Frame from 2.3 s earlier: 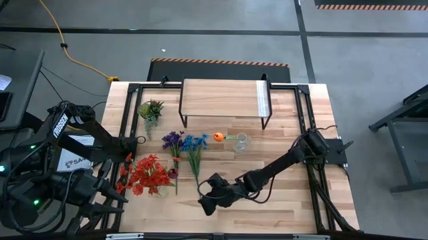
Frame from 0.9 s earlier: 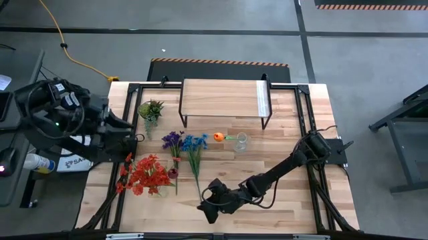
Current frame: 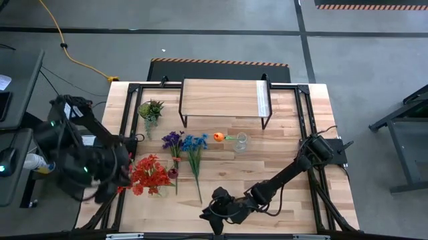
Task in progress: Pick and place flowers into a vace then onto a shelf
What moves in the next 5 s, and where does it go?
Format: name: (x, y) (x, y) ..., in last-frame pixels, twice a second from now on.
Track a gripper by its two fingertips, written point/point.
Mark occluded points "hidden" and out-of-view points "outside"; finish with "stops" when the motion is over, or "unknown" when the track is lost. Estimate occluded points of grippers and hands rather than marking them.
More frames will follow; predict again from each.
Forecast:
robot's left gripper: (131, 182)/(131, 187) (114, 216)/(115, 219) (124, 217)/(124, 220) (142, 208)/(143, 210) (145, 210)/(146, 212) (146, 214)/(147, 217) (145, 215)/(147, 219) (147, 214)/(152, 224) (149, 215)/(154, 226) (149, 204)/(155, 212) (149, 199)/(156, 207)
robot's right gripper: (200, 216)/(202, 212) (200, 216)/(202, 211) (199, 217)/(201, 213) (199, 217)/(201, 213) (200, 218)/(201, 213) (200, 218)/(201, 214) (200, 219)/(202, 215) (202, 221)/(203, 217) (203, 223)/(204, 218) stops

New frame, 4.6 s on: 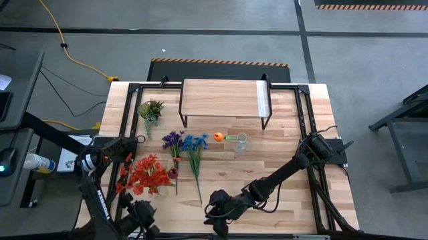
robot's left gripper: (149, 201)/(156, 209) (149, 200)/(156, 207) (149, 200)/(156, 208) (146, 198)/(158, 210) (146, 198)/(159, 213) (146, 198)/(159, 212) (149, 197)/(161, 210) (151, 193)/(162, 206) (155, 189)/(167, 201) (153, 188)/(165, 200) (152, 187)/(165, 198)

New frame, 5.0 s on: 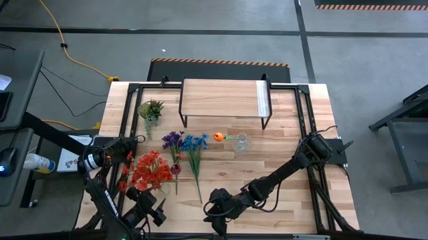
glass vase with red flowers: (151, 174) (152, 174) (152, 174) (153, 173) (155, 172) (155, 172) (155, 172) (157, 172) (164, 174) stops
robot's left gripper: (152, 187)/(165, 198) (155, 184)/(167, 196) (154, 181)/(167, 193) (156, 183)/(169, 194) (156, 180)/(169, 191) (158, 178)/(171, 188) (158, 173)/(172, 182) (160, 173)/(171, 181) (162, 175)/(170, 180) stops

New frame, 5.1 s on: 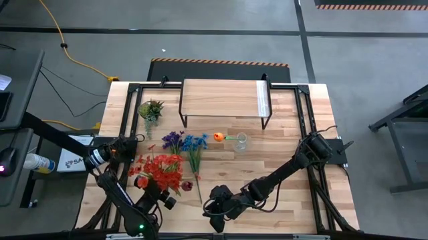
glass vase with red flowers: (163, 173) (163, 173) (163, 173) (163, 175) (175, 180) (199, 187) (217, 184) (232, 175) (240, 179) (244, 181) (244, 182)
robot's left gripper: (162, 176)/(170, 181) (164, 174)/(172, 180) (167, 177)/(174, 183) (171, 179)/(178, 187) (183, 182)/(190, 190) (205, 185)/(211, 195) (224, 183)/(229, 194) (240, 176)/(244, 187) (244, 177)/(248, 188) (245, 181)/(249, 191) (246, 184)/(249, 194)
robot's right gripper: (203, 215)/(205, 211) (201, 215)/(202, 211) (199, 217)/(200, 212) (208, 233)/(209, 229) outside outside outside outside (283, 237)/(284, 232) (296, 216)/(298, 211) (296, 204)/(299, 199)

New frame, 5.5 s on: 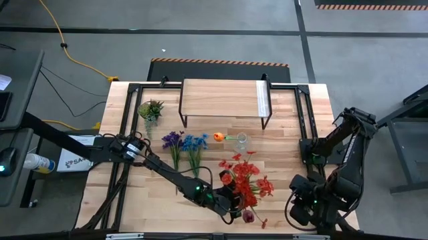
robot's left gripper: (246, 185)/(249, 195) (245, 186)/(248, 196) (245, 186)/(248, 198) (243, 186)/(246, 198) (242, 182)/(246, 197) (239, 182)/(244, 197) (240, 182)/(245, 197) (232, 180)/(236, 196) (218, 183)/(221, 199) (196, 178)/(201, 193) (188, 173)/(199, 184)
robot's right gripper: (293, 201)/(295, 196) (292, 201)/(295, 196) (292, 201)/(295, 196) (292, 202)/(294, 197) (292, 204)/(295, 198) (294, 204)/(296, 199) (294, 205)/(296, 199) (294, 205)/(296, 199) (293, 205)/(295, 199) (291, 204)/(293, 198) (283, 201)/(284, 195)

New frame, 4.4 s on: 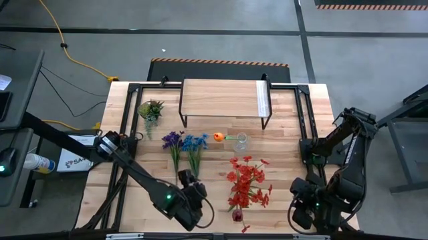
blue flower bunch: (195, 158) (195, 158) (195, 158) (195, 158) (195, 158) (196, 158) (197, 158) (198, 158) (197, 159) (197, 154) (195, 145)
robot's left gripper: (199, 180)/(204, 195) (189, 176)/(198, 188) (191, 169)/(205, 174) (191, 174)/(205, 177) (189, 171)/(203, 172) (190, 165)/(203, 166) (192, 166)/(202, 167) (197, 166)/(198, 166) (195, 167)/(197, 167) (197, 164)/(199, 164) (196, 158)/(197, 158)
robot's right gripper: (292, 204)/(294, 199) (284, 202)/(285, 196) (283, 198)/(283, 192) (284, 195)/(283, 189) stops

